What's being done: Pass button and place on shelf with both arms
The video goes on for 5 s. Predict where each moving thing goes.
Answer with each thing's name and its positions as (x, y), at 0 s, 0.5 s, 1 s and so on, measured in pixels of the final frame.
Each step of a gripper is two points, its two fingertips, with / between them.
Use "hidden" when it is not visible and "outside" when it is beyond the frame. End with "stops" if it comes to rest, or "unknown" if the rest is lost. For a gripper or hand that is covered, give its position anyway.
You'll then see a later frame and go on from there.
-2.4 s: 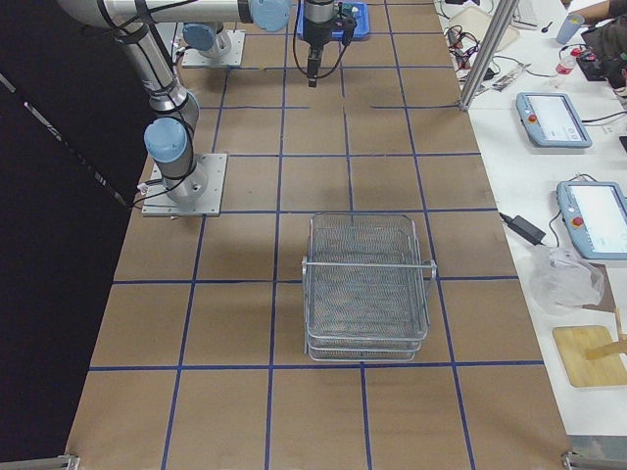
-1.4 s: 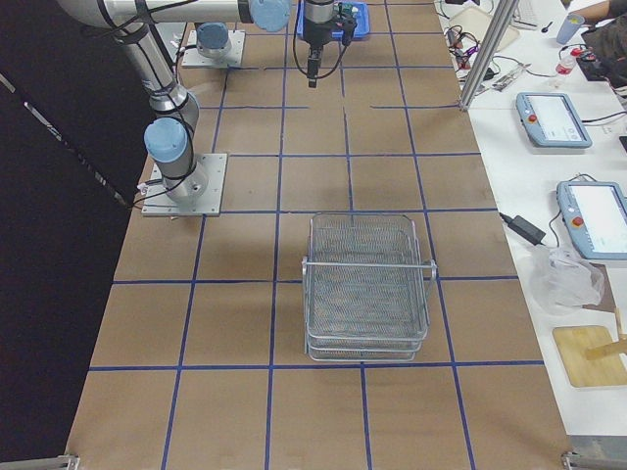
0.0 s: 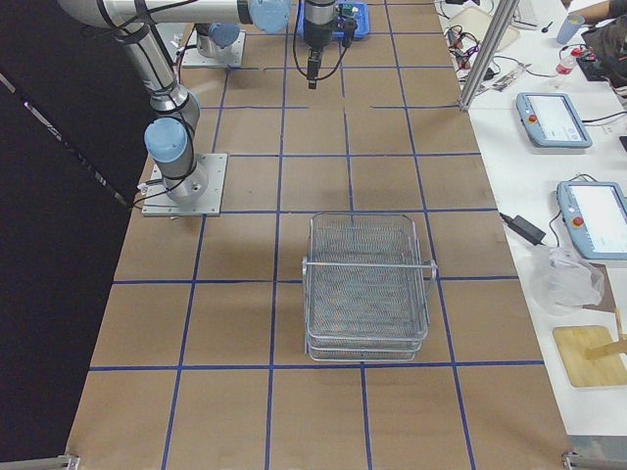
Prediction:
red push button: hidden hidden hidden hidden hidden hidden (363, 24) hidden hidden (343, 25) hidden
robot's left gripper: (335, 12)/(335, 24) (330, 16)/(331, 27) (327, 22)/(328, 31) (329, 24)/(330, 28) (342, 15)/(341, 19) (357, 10)/(354, 15) (361, 19)/(356, 23) (359, 30)/(352, 32) (352, 27)/(343, 29) (348, 29)/(338, 31) (346, 26)/(336, 28)
robot's right gripper: (317, 70)/(312, 88) (318, 70)/(313, 89) (317, 70)/(313, 89) (317, 70)/(312, 89) (318, 70)/(313, 89) (325, 78)/(312, 96) (334, 69)/(314, 89) (347, 40)/(322, 59) (363, 40)/(333, 49) (366, 45)/(336, 49) (361, 35)/(330, 39)

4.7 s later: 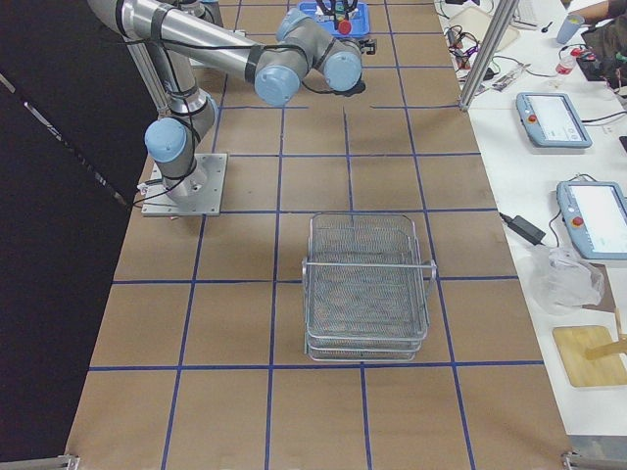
robot's left gripper: (347, 28)/(337, 30) (346, 26)/(336, 28) (346, 26)/(336, 28) (346, 26)/(336, 28) (346, 26)/(336, 28) (346, 26)/(336, 28) (346, 26)/(336, 28) (346, 26)/(336, 28) (346, 26)/(336, 28) (346, 25)/(336, 27) (353, 19)/(326, 24)
robot's right gripper: (364, 42)/(334, 45) (357, 28)/(327, 33) (350, 24)/(321, 29) (346, 23)/(317, 28) (357, 27)/(327, 31) (358, 26)/(329, 29) (355, 24)/(326, 26) (351, 22)/(326, 24) (346, 22)/(332, 22) stops

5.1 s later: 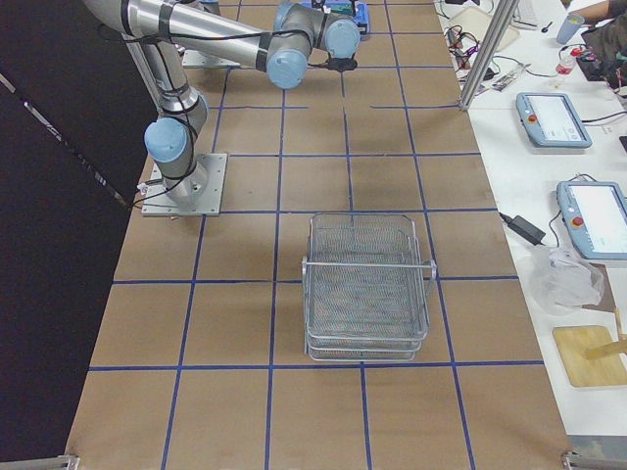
red push button: hidden hidden (354, 96) (357, 144) (368, 191) (373, 229) (375, 245) (394, 266) (399, 270) stops
robot's left gripper: (353, 19)/(326, 24) (350, 17)/(325, 22) (349, 1)/(328, 8) outside outside outside stops
robot's right gripper: (347, 26)/(337, 26) (357, 53)/(346, 55) (355, 90)/(347, 97) (357, 142)/(351, 151) (373, 196)/(369, 205) (373, 228)/(369, 237) (370, 218)/(359, 241) (366, 214)/(356, 238) (352, 171)/(341, 196) (336, 109)/(327, 132) (316, 81)/(312, 101)

